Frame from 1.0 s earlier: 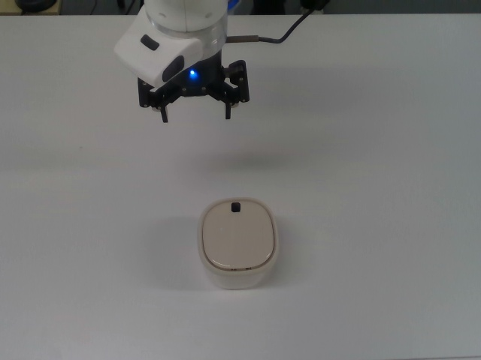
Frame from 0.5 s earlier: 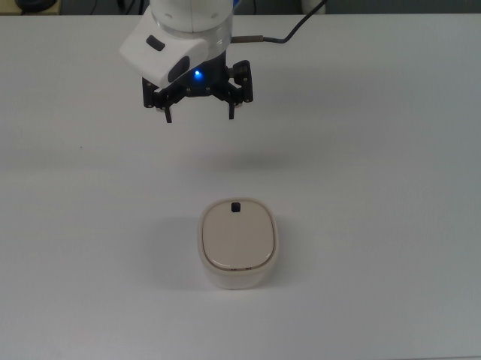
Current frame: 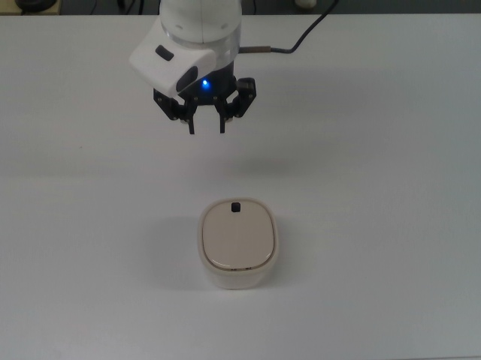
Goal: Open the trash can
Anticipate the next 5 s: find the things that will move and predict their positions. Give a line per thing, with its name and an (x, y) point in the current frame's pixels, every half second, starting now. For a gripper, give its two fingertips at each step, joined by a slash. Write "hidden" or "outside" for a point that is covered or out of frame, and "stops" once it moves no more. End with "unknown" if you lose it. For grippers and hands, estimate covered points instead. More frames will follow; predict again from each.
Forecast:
gripper: (193, 131)/(221, 130) (217, 187)/(217, 187) (231, 204)/(232, 204) (231, 207)/(231, 207) (231, 208)/(231, 208) (231, 208)/(232, 208) (212, 171)/(236, 172) (174, 127)/(231, 133) (171, 110)/(227, 114) (160, 103)/(218, 107) (160, 103)/(218, 107)

